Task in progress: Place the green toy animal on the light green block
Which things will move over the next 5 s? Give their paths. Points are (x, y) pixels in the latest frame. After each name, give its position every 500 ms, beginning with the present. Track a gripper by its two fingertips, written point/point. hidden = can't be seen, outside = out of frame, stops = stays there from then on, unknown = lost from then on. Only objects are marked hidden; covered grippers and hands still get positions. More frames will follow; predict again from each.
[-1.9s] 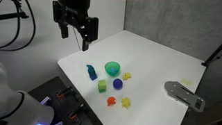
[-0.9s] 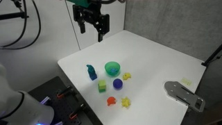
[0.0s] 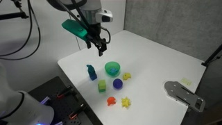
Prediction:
dark green toy animal: (90, 68) (90, 68) (90, 68) (90, 68) (90, 68) (90, 68) (90, 68) (90, 68) (90, 67) (91, 67) (96, 71)
gripper: (100, 55)/(90, 48) (96, 59)/(88, 52) (95, 59)/(87, 52) (93, 59)/(85, 53) (91, 64)/(85, 57) (90, 67)/(85, 61) (90, 69)/(86, 62) (91, 70)/(87, 65) (90, 69)/(88, 66) (91, 66)/(89, 63) (99, 68)/(97, 65)

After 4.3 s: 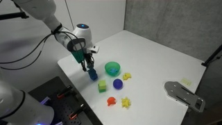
dark green toy animal: (90, 65) (94, 70) (99, 75) (102, 79) stops
gripper: (90, 67)/(88, 64) (96, 66)/(94, 63) (103, 74)/(101, 71) (102, 82)/(100, 78) (102, 83)/(100, 80) (102, 81)/(99, 78) (103, 81)/(100, 79) (104, 82)/(98, 77) (103, 79)/(97, 73) (104, 69)/(97, 63) (101, 58)/(93, 51)

